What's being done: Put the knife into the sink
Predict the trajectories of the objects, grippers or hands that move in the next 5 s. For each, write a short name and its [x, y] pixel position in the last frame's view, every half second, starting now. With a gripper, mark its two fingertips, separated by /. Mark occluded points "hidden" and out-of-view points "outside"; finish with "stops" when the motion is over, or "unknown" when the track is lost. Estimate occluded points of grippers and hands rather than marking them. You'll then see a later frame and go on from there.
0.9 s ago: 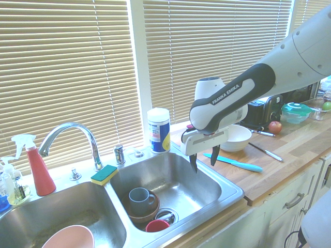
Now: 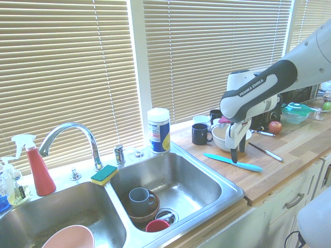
blue knife: [234, 163] [234, 163] [234, 163] [234, 163] [233, 163] [233, 164] [233, 163] [233, 156] [228, 142] [210, 143] [189, 164]
robot gripper: [235, 163]/[242, 152] [239, 166]/[247, 156] [235, 170]/[243, 160] [234, 172]/[241, 163] [235, 171]/[240, 164] [236, 169]/[240, 164] [236, 168]/[240, 164] [236, 160]/[239, 156] [230, 146]/[234, 142] [210, 147]/[216, 143] [188, 168]/[193, 163]

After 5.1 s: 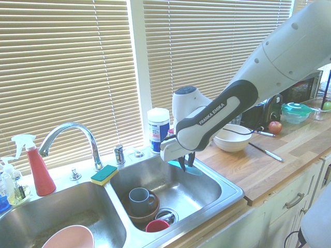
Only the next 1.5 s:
blue knife: [186, 167] [173, 186] [170, 197] [175, 208]
robot gripper: [185, 172]/[190, 167] [172, 191]/[178, 186] [169, 202]/[175, 198] [172, 210]/[178, 207]

